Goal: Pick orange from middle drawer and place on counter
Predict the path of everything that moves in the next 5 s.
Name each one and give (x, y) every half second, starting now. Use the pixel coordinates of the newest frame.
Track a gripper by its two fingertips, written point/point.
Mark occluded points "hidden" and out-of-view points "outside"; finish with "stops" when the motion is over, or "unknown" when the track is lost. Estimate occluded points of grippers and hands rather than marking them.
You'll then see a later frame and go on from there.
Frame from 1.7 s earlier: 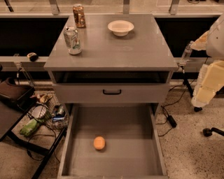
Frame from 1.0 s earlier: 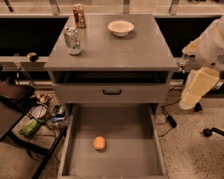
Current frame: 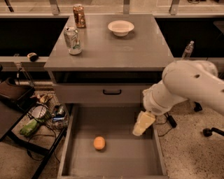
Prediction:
white robot gripper with yellow fingers: (136, 134)/(143, 92) (128, 128)/(138, 89) (125, 130)/(138, 95) (124, 139)/(136, 106) (118, 149)/(129, 119) (111, 155)/(120, 125) (104, 157)/(113, 128) (100, 156)/(109, 128) (97, 152)/(103, 131) (95, 147)/(99, 133) (96, 145)/(99, 132)

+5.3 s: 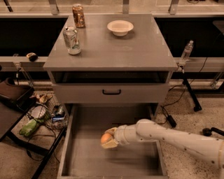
orange: (107, 139) (125, 113) (139, 88) (151, 65) (153, 50) (148, 51) stops
white robot gripper with yellow fingers: (103, 146)/(106, 132) (120, 120)/(124, 105) (132, 94)/(138, 81) (143, 69)/(149, 58) (143, 52)/(150, 44) (139, 52)/(145, 45) (137, 52)/(143, 45) (137, 52)/(143, 45) (137, 52)/(143, 45) (135, 54)/(144, 45) (134, 56)/(146, 45)

